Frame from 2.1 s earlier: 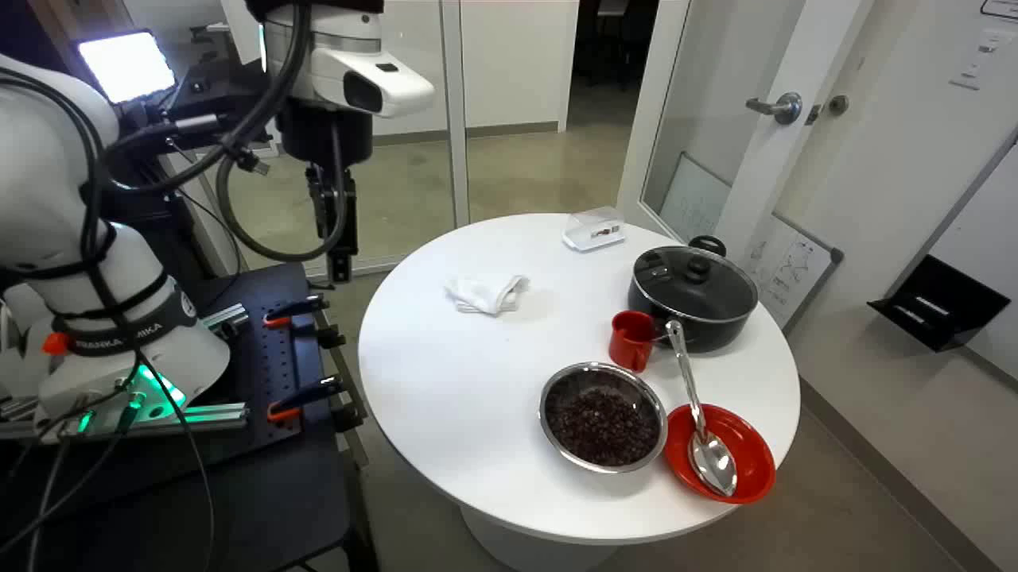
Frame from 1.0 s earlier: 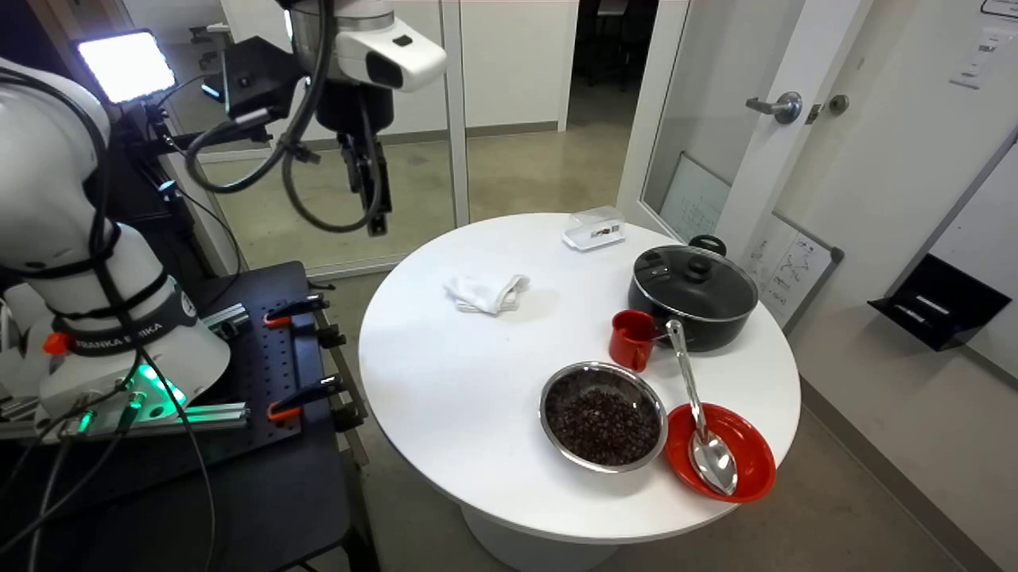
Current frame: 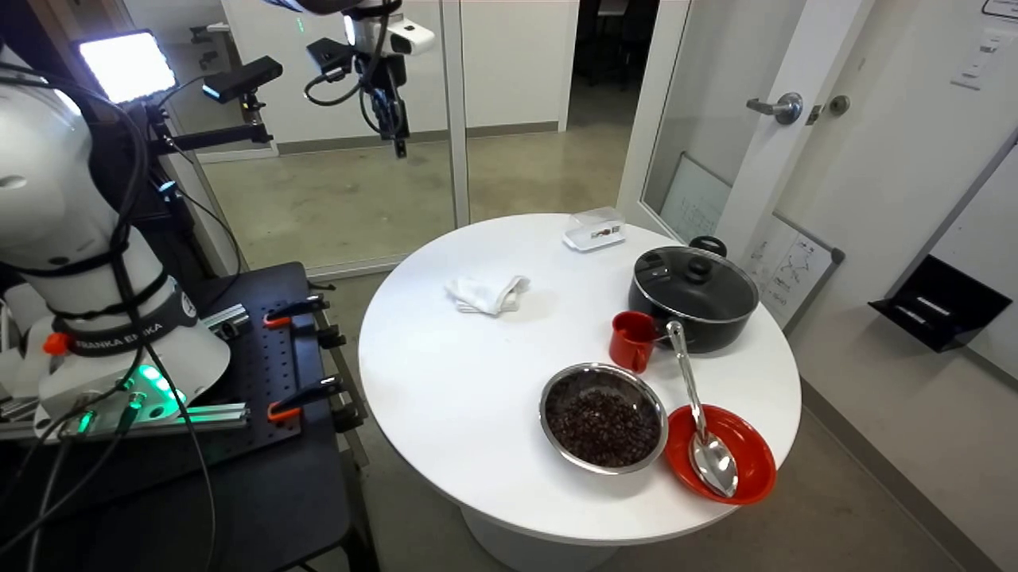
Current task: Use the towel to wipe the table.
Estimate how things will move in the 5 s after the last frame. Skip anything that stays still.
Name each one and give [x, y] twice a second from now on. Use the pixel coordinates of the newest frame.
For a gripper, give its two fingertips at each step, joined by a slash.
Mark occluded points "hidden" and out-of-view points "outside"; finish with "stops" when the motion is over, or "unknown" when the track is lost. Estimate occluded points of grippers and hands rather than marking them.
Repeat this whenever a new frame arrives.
gripper: [402, 158]/[388, 140] [417, 159]/[405, 139] [439, 158]/[439, 136] [480, 185]/[492, 162] [484, 231]/[509, 210] [472, 247]/[502, 231] [466, 258]/[492, 241] [461, 269]/[483, 251] [470, 282]/[493, 263] stops

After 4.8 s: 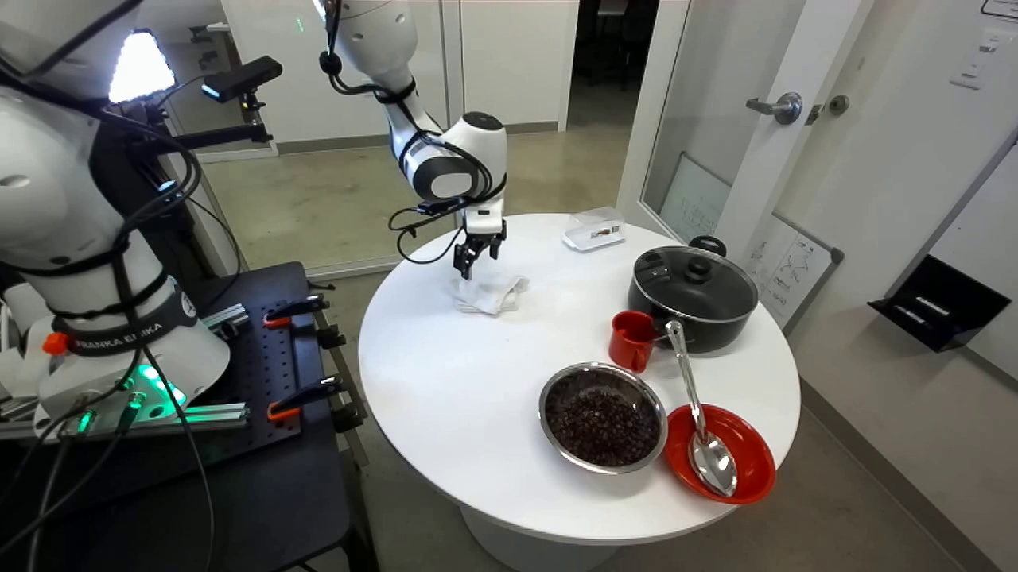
white towel: [487, 294] [487, 294] [487, 294] [491, 294] [494, 293] [495, 291] [495, 291] [499, 295] [512, 311] [523, 328] [512, 312]
gripper: [469, 278]/[493, 258] [461, 286]/[486, 267] [456, 303]/[479, 285] [465, 302]/[485, 282] [471, 297]/[484, 284] [477, 291]/[482, 286] [477, 291]/[482, 286] [479, 292]/[485, 287] [492, 304]/[500, 300] [504, 319]/[513, 317] [493, 300]/[501, 297]

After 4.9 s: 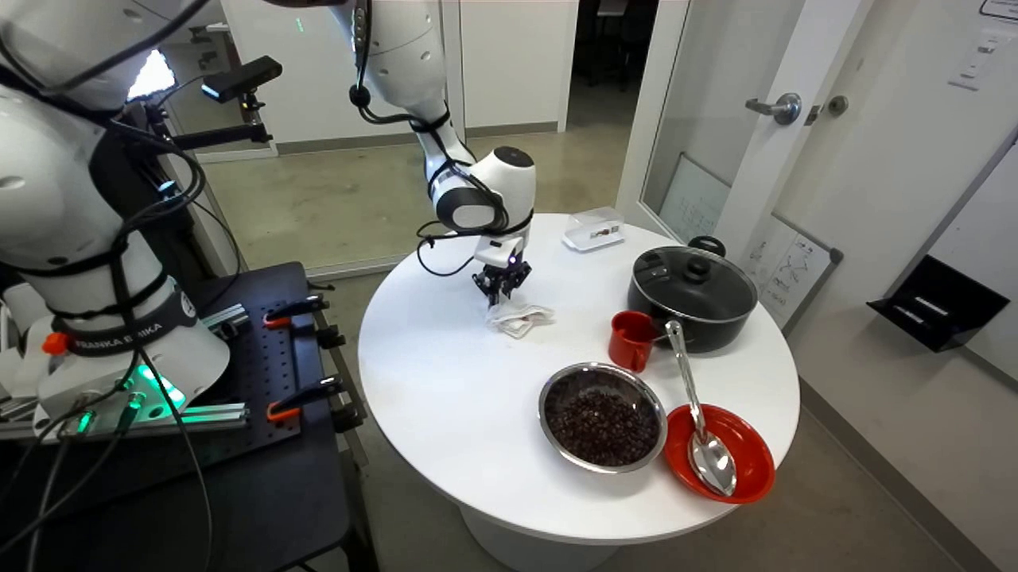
white towel: [515, 315] [487, 292] [466, 275] [490, 300] [502, 324] [512, 323] [509, 303] [504, 278] [498, 253] [522, 268] [545, 293]
gripper: [496, 304]/[504, 302] [456, 274]/[463, 271] [448, 272]/[455, 270] [472, 292]/[479, 291] [484, 312]/[493, 312] [490, 312]/[498, 312] [513, 299]/[521, 297] [508, 276]/[515, 273] [479, 251]/[485, 248] [497, 260]/[503, 257] [527, 284]/[535, 282]

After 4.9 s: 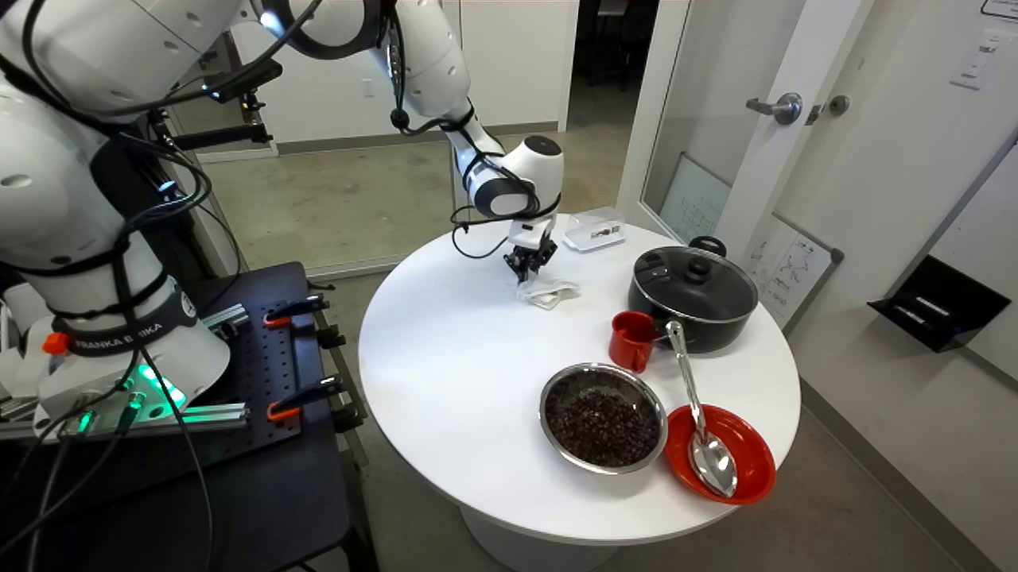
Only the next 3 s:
white towel: [544, 289] [551, 316] [542, 316] [502, 290] [467, 270] [452, 268] [450, 273]
gripper: [524, 281]/[531, 278] [534, 303]/[543, 302] [524, 304]/[532, 302] [485, 284]/[493, 283] [445, 262]/[452, 260] [438, 266]/[444, 264] [435, 274]/[442, 274]

